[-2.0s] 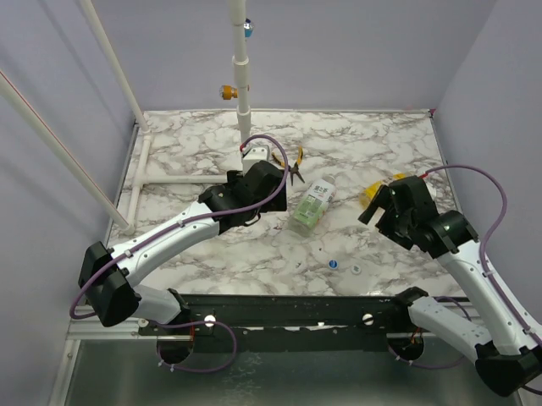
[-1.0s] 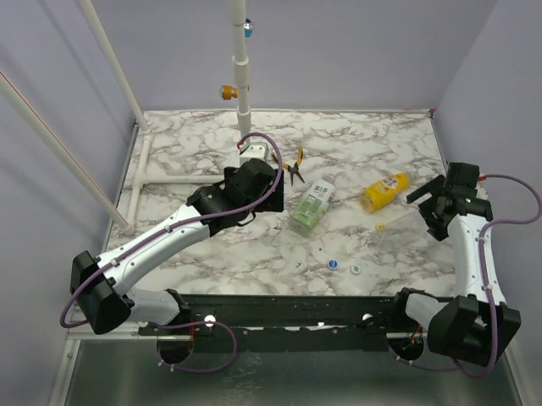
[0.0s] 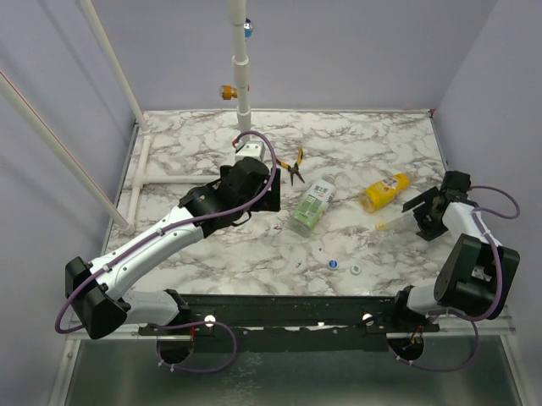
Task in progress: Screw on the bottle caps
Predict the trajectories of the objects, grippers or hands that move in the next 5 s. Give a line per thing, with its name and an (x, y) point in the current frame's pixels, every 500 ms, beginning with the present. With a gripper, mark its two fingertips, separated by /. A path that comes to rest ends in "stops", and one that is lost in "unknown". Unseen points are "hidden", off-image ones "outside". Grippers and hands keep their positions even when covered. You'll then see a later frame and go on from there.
clear plastic bottle: (395, 228) (397, 227) (388, 215) (326, 192) (295, 183) (285, 181) (287, 183) (272, 194) (258, 197) (261, 209) (264, 212)
robot's left gripper: (246, 193)/(277, 196) (248, 194)/(279, 197) (258, 198)/(288, 203) (287, 186)/(313, 192) (284, 185)/(308, 190) (289, 188)/(308, 191) (290, 192)/(305, 194) (272, 200)/(285, 207) (254, 204)/(267, 217) (259, 217)/(270, 232) (262, 219)/(272, 235)
robot's right gripper: (406, 213)/(419, 233) (414, 219)/(421, 229) (417, 194)/(425, 204) (314, 165)/(324, 169) (291, 162)/(301, 166) (284, 164)/(293, 168) (281, 166)/(296, 172) (308, 175)/(332, 183) (328, 248)/(352, 253) (327, 266)/(342, 268) (328, 268)/(342, 270)

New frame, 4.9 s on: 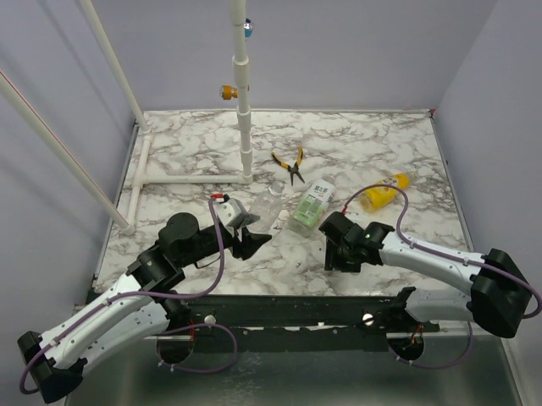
clear plastic bottle: (264, 212) (264, 211) (265, 211) (268, 211) (267, 214) (263, 224) (268, 235) (270, 237) stops
blue bottle cap: hidden hidden hidden hidden hidden (302, 202) (298, 209) (296, 214) (296, 219) stops
robot's left gripper: (262, 219)/(272, 235) (262, 218)/(272, 234) (262, 218)/(272, 234) (264, 218)/(274, 233) (265, 219)/(274, 235) (258, 227)/(266, 243) (265, 235)/(271, 253) (266, 236)/(272, 254) (268, 237)/(273, 255) (269, 234)/(275, 252) (269, 229)/(276, 245)
robot's right gripper: (327, 267)/(342, 268) (327, 269)/(341, 270) (327, 266)/(339, 267) (328, 264)/(337, 265) (319, 239)/(326, 240) (304, 206)/(309, 206) (297, 211)/(301, 211) (300, 222)/(304, 221) stops

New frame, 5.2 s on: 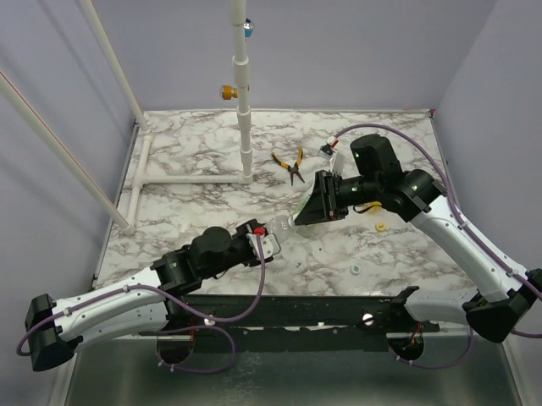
clear plastic bottle: (273, 234) (271, 219) (272, 215) (275, 215) (278, 215) (280, 216) (280, 216) (280, 213) (282, 209) (284, 205) (286, 202)
blue bottle cap: (293, 221) (289, 207) (290, 203) (293, 201) (295, 199) (297, 200) (297, 200) (295, 197) (295, 190) (297, 183) (299, 177)
robot's left gripper: (268, 225)/(275, 242) (267, 211)/(276, 226) (266, 210)/(276, 225) (268, 211)/(278, 225) (271, 207)/(281, 220) (273, 207)/(283, 220) (274, 209)/(284, 221) (274, 208)/(285, 221) (275, 205)/(287, 217) (281, 201)/(293, 213) (282, 199)/(294, 210)
robot's right gripper: (297, 222)/(301, 222) (291, 208)/(296, 209) (291, 204)/(298, 206) (294, 204)/(300, 206) (294, 198)/(301, 200) (296, 199)/(304, 201) (297, 198)/(305, 200) (294, 195)/(302, 197) (291, 188)/(301, 191) (289, 182)/(302, 185) (287, 170)/(308, 175)

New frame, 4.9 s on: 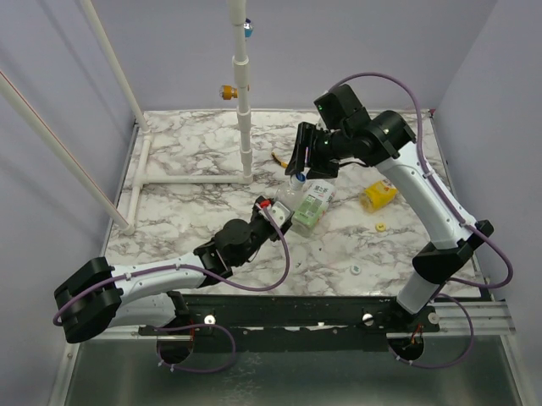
clear plastic bottle: (286, 202) (286, 202) (285, 202) (284, 201) (283, 200) (283, 199) (283, 196) (283, 193) (283, 191) stops
robot's right gripper: (288, 172)/(307, 176) (285, 161)/(310, 165) (290, 169)/(309, 163) (288, 174)/(302, 166) (288, 175)/(300, 168) (288, 174)/(296, 170) (290, 174)/(297, 171) (293, 170)/(300, 168) (291, 166)/(298, 165) stops

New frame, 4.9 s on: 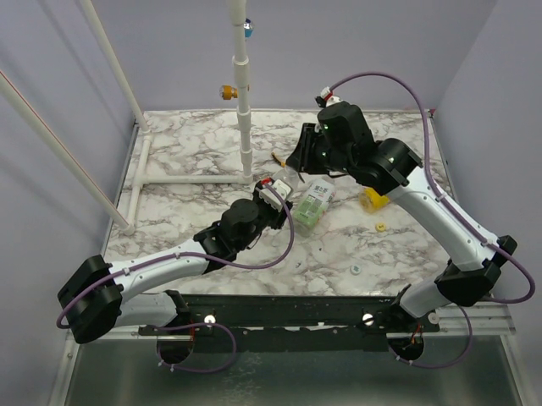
blue bottle cap: hidden hidden hidden hidden hidden (293, 164) (287, 163) (283, 161) stops
robot's right gripper: (289, 162)/(297, 162) (289, 160)/(298, 160) (289, 159)/(298, 159) (288, 160)/(300, 160) (281, 158)/(308, 159) (285, 158)/(313, 152) (293, 157)/(308, 149) (289, 164)/(297, 154) (282, 166)/(288, 157) (278, 167)/(283, 160) (278, 165)/(282, 161)

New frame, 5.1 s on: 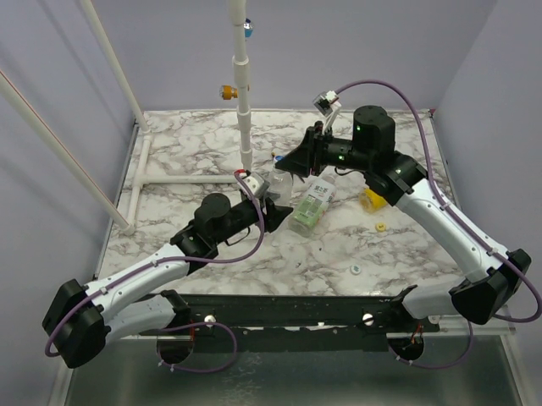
clear plastic bottle: (278, 187) (276, 177) (274, 170) (273, 167) (274, 167) (279, 172) (283, 182) stops
blue bottle cap: (279, 159) (278, 150) (277, 143) hidden (279, 138) (283, 145) (289, 155) (292, 159) hidden hidden hidden
robot's left gripper: (282, 197)/(292, 207) (278, 187)/(290, 196) (274, 178)/(287, 186) (274, 175)/(287, 183) (274, 173)/(287, 181) (282, 181)/(293, 191) (287, 194)/(296, 205) (290, 198)/(299, 209) (293, 198)/(301, 209) (293, 198)/(301, 209) (290, 194)/(298, 205)
robot's right gripper: (277, 164)/(281, 161) (275, 155)/(282, 152) (274, 146)/(282, 145) (272, 147)/(285, 146) (271, 149)/(292, 147) (281, 156)/(306, 148) (293, 151)/(308, 140) (287, 160)/(296, 148) (273, 164)/(283, 153) (269, 162)/(280, 152) (269, 161)/(281, 151)

